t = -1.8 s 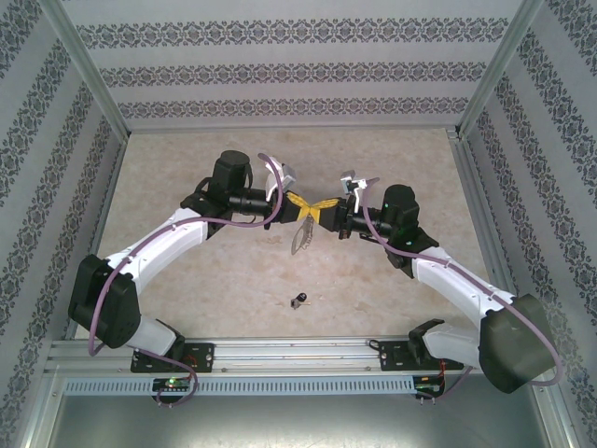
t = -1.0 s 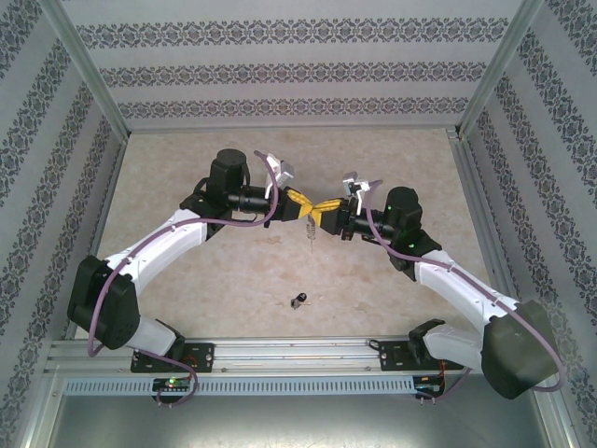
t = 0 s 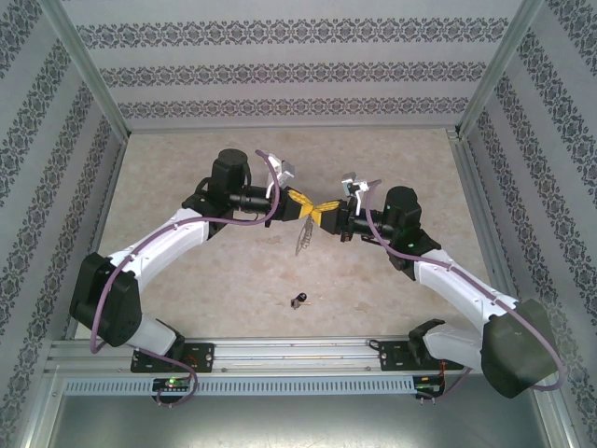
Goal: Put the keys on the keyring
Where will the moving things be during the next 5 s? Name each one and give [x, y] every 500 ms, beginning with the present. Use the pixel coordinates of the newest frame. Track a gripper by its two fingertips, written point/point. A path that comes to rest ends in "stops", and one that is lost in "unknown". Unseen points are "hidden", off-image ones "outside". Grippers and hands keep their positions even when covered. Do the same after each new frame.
metal key holder with rings: [304, 234] [311, 233] [312, 233] [309, 233] [315, 229] [317, 225] [317, 221] [305, 221] stops
robot's left gripper: [312, 208]/[312, 208] [312, 209]/[312, 209] [312, 210]/[312, 210] [311, 209]/[312, 210] [305, 196]/[309, 205] [302, 194]/[307, 201] [307, 189]/[309, 195] [308, 189]/[310, 194] [308, 190]/[310, 195] [312, 196]/[313, 198] [313, 196]/[313, 197]
robot's right gripper: [312, 213]/[313, 212] [313, 213]/[316, 208] [314, 210]/[317, 207] [313, 211]/[313, 211] [316, 210]/[316, 210] [323, 202]/[323, 202] [321, 197]/[321, 197] stops

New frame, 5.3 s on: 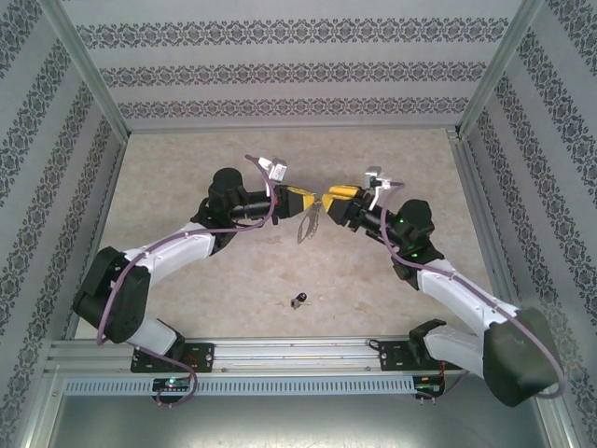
metal key holder with rings: [309, 222] [308, 225] [308, 233] [307, 239] [309, 237] [310, 234] [316, 226] [317, 214] [312, 221] [315, 222] [318, 224]
robot's left gripper: [313, 198]/[314, 199] [312, 201]/[312, 202] [310, 212]/[310, 212] [309, 216]/[309, 216] [309, 216]/[309, 216] [308, 209]/[310, 214] [300, 191]/[307, 199] [310, 189]/[314, 195] [316, 190]/[319, 194] [320, 192]/[320, 193] [321, 192]/[321, 193]
robot's right gripper: [324, 196]/[330, 190] [335, 204]/[342, 197] [320, 213]/[324, 207] [312, 214]/[316, 209] [310, 214]/[311, 212] [312, 211]/[312, 211] [321, 206]/[321, 206] [328, 191]/[328, 191] stops

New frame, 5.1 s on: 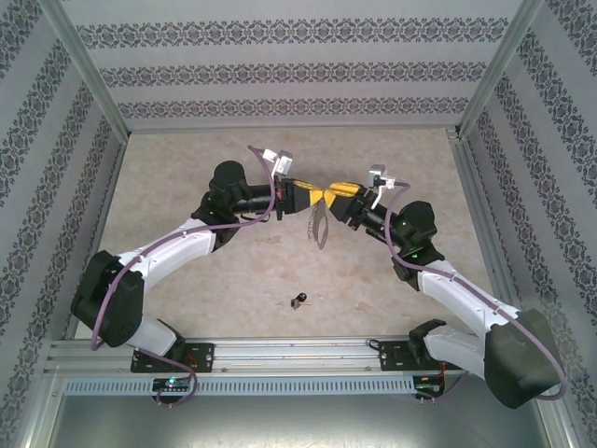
metal key holder with rings: [319, 224] [315, 229] [314, 231] [311, 236] [309, 238] [309, 236] [316, 224] stops
robot's left gripper: [321, 193]/[321, 194] [318, 205]/[318, 205] [313, 209]/[313, 209] [313, 210]/[313, 210] [314, 212]/[314, 213] [314, 211]/[314, 212] [305, 191]/[311, 203] [307, 192]/[312, 202] [313, 196]/[317, 205] [318, 199]/[320, 204] [317, 202]/[318, 203]
robot's right gripper: [326, 192]/[331, 187] [337, 204]/[344, 198] [328, 217]/[333, 212] [319, 215]/[323, 210] [315, 215]/[317, 210] [315, 213]/[315, 213] [322, 203]/[322, 203] stops

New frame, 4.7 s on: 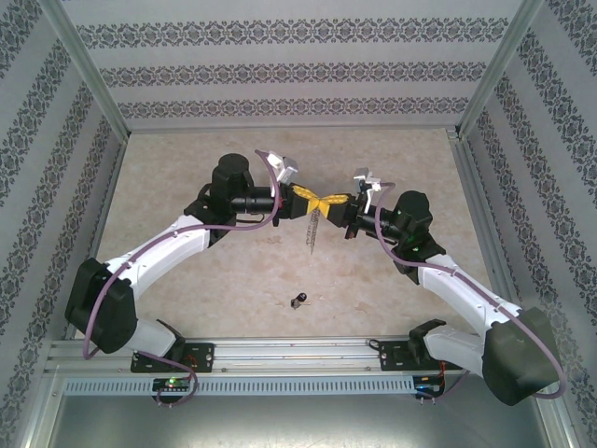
metal key holder with rings: [312, 231] [315, 227] [313, 223] [310, 218] [311, 216] [312, 222] [309, 225] [311, 223] [306, 234] [302, 241] [301, 243]
robot's left gripper: [318, 202]/[319, 203] [317, 203]/[317, 204] [313, 201]/[314, 202] [309, 190]/[309, 191] [310, 192]/[310, 193] [310, 197]/[310, 198] [311, 199]/[311, 199] [311, 197]/[311, 198] [304, 210]/[304, 211] [305, 218]/[305, 219] [306, 218]/[306, 219]
robot's right gripper: [319, 203]/[319, 203] [318, 205]/[322, 200] [348, 198]/[359, 192] [347, 210]/[359, 207] [347, 210]/[358, 207] [347, 209]/[358, 206] [345, 206]/[355, 200] [336, 203]/[345, 195] [326, 208]/[333, 200] [318, 216]/[321, 209] [309, 221]/[311, 217]

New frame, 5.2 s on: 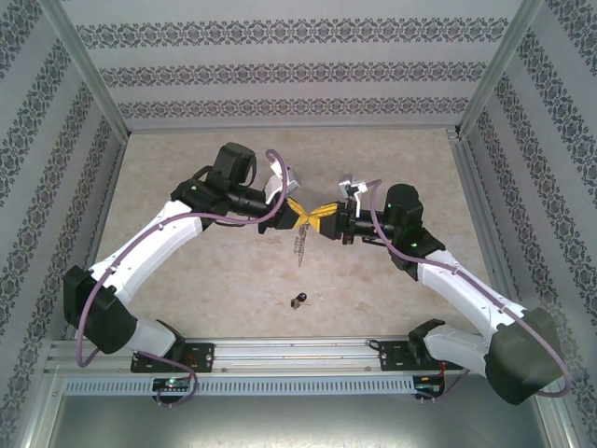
metal key holder with rings: [300, 244] [304, 240] [308, 234] [309, 232] [310, 230] [311, 229] [312, 229] [312, 229] [308, 227] stops
robot's left gripper: [306, 219]/[306, 219] [305, 216]/[305, 217] [300, 202]/[305, 215] [294, 196]/[300, 207] [304, 194]/[307, 202] [308, 198]/[310, 205] [313, 199]/[313, 203] [312, 202]/[312, 202] [310, 203]/[310, 203] [303, 200]/[303, 201] [302, 206]/[302, 206]
robot's right gripper: [309, 220]/[311, 216] [307, 217]/[307, 217] [310, 214]/[310, 214] [316, 206]/[316, 206] [316, 204]/[316, 204] [317, 204]/[317, 204] [317, 203]/[317, 203] [317, 202]/[317, 202] [334, 202]/[337, 198] [333, 208]/[336, 205] [331, 210]/[333, 207]

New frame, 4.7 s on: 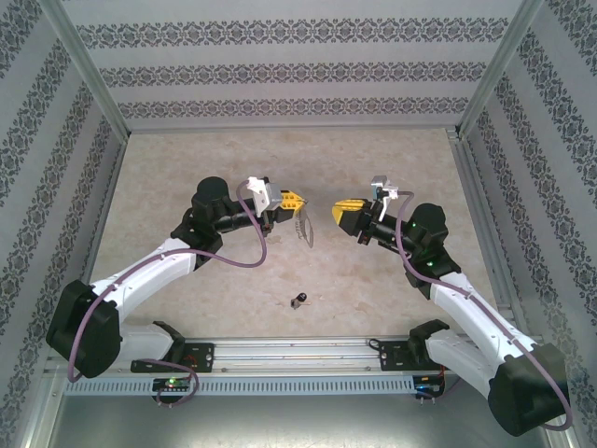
metal key holder with rings: [304, 227] [304, 228] [306, 234] [309, 241] [311, 236] [314, 231] [312, 227] stops
robot's left gripper: [302, 202]/[303, 203] [304, 207]/[304, 208] [305, 209]/[305, 210] [306, 215]/[306, 216] [305, 215]/[305, 216] [291, 197]/[296, 213] [296, 193]/[300, 202] [304, 187]/[305, 194] [306, 189]/[306, 194] [308, 191]/[307, 195] [310, 194]/[310, 196]
robot's right gripper: [333, 209]/[335, 206] [326, 211]/[329, 205] [318, 217]/[320, 209] [310, 215]/[311, 210] [307, 214]/[307, 214] [313, 207]/[313, 207] [319, 195]/[319, 195] [316, 194]/[316, 193] stops

